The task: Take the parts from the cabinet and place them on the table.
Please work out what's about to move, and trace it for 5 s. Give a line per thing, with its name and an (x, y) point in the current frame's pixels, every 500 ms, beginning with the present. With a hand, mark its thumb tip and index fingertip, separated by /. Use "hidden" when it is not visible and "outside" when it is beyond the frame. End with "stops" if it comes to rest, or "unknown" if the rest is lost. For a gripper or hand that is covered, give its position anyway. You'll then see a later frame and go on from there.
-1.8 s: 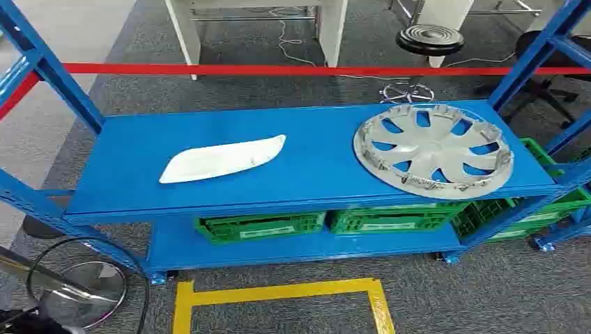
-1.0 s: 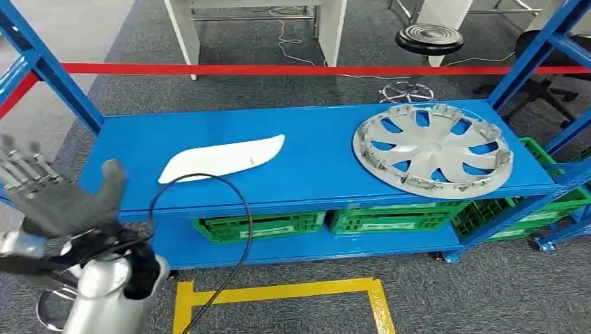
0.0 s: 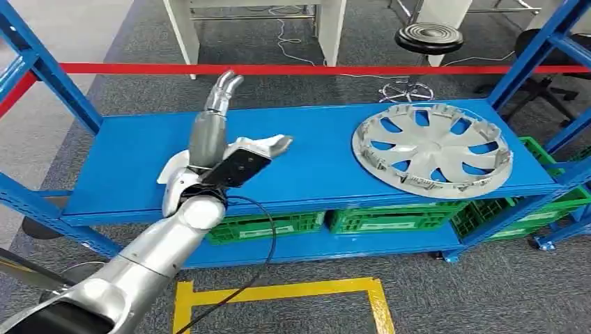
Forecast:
white curved plastic cover: (222, 160) (222, 160) (222, 160) (222, 160) (222, 160) (222, 160) (222, 160) (220, 159) (221, 144) (193, 103) (59, 116)
left robot hand: (290, 139)/(231, 72) (262, 166)/(275, 111) (236, 173)/(250, 129) (215, 175)/(226, 132) (200, 180)/(215, 145) (190, 182)/(203, 147) (180, 183)/(189, 151) (180, 183)/(189, 168) (190, 178)/(195, 165) (180, 160)/(172, 149) (129, 161)/(98, 162)

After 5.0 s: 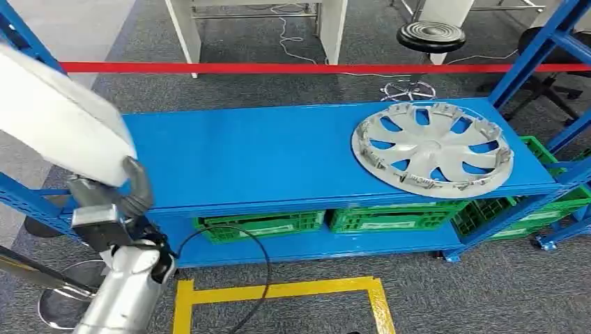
white curved plastic cover: (59, 116) (65, 178) (66, 196) (68, 195) (62, 198) (54, 202) (49, 208) (45, 216) (42, 224) (37, 227) (34, 229)
left robot hand: (129, 161)/(98, 162) (134, 225)/(101, 227) (126, 245)/(94, 247) (127, 247)/(95, 248) (116, 248)/(85, 250) (102, 249)/(71, 252) (91, 252)/(61, 256) (86, 258)/(56, 263) (80, 264)/(51, 269) (73, 263)/(44, 270) (68, 263)/(39, 271)

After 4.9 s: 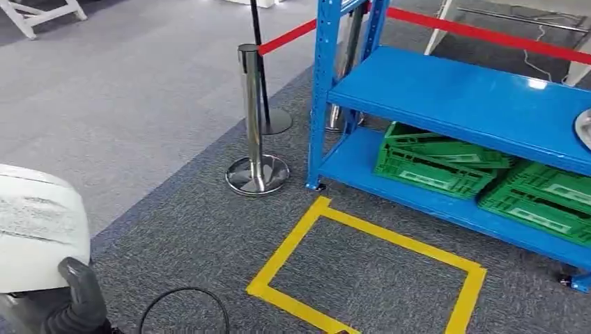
white curved plastic cover: (33, 230) (36, 227) (38, 224) (40, 221) (42, 217) (43, 213) (46, 209) (47, 209) (48, 209) (46, 212) (43, 211)
left robot hand: (67, 263)/(39, 271) (70, 263)/(41, 270) (75, 260)/(45, 267) (79, 257)/(50, 264) (85, 252)/(55, 259) (88, 249)/(58, 257) (94, 247)/(64, 253) (98, 248)/(67, 255) (100, 249)/(69, 255) (95, 250)/(65, 256) (89, 249)/(59, 256)

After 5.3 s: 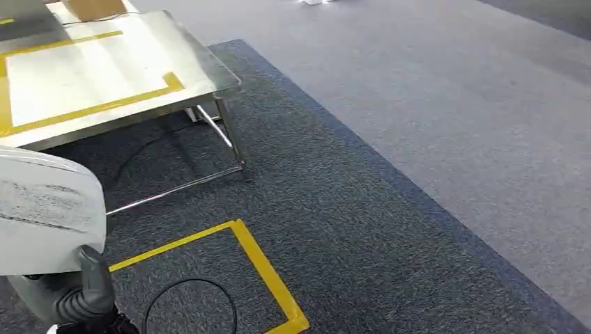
left robot hand: (85, 249)/(55, 257) (87, 247)/(57, 254) (85, 247)/(55, 255) (82, 249)/(52, 257) (82, 250)/(52, 259) (85, 250)/(55, 259) (87, 250)/(57, 259) (87, 251)/(57, 259) (87, 251)/(57, 259) (87, 249)/(57, 257) (98, 248)/(67, 256)

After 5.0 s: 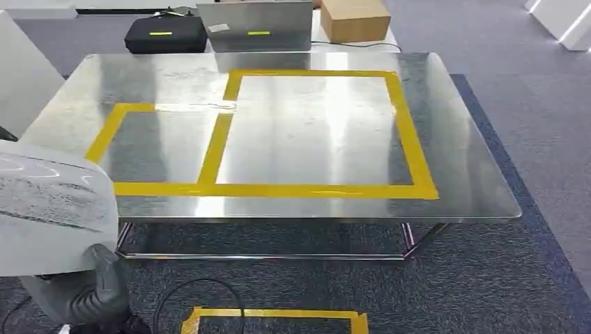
white curved plastic cover: (49, 209) (163, 170) (75, 133) (31, 107) (151, 129) (203, 153) (209, 151) (205, 149) (200, 141) (213, 125) (216, 111)
left robot hand: (98, 248)/(67, 256) (127, 216)/(143, 199) outside outside (121, 159)/(120, 138) (157, 162)/(149, 123) (136, 181)/(114, 137) (122, 221)/(82, 164) (126, 267)/(87, 203) (139, 272)/(118, 218) outside

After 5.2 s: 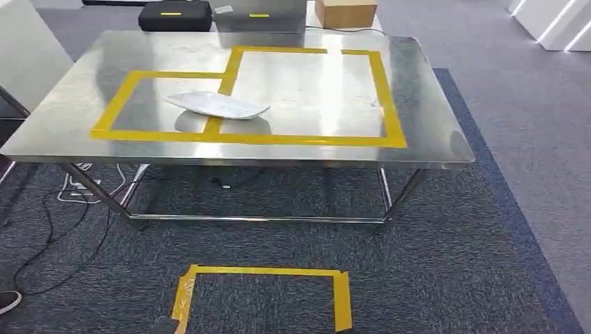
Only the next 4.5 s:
white curved plastic cover: (217, 105) (211, 94) (223, 78) (256, 68) (304, 62) (362, 61) (435, 70) (513, 82) (577, 96) hidden
human hand on the left: outside outside outside outside outside outside outside (80, 139)/(76, 144) (148, 117)/(143, 121) (201, 108)/(197, 112)
human hand on the right: outside outside outside outside outside outside (77, 89)/(83, 92) (152, 68)/(159, 71) (226, 58)/(232, 60) (285, 55)/(291, 58)

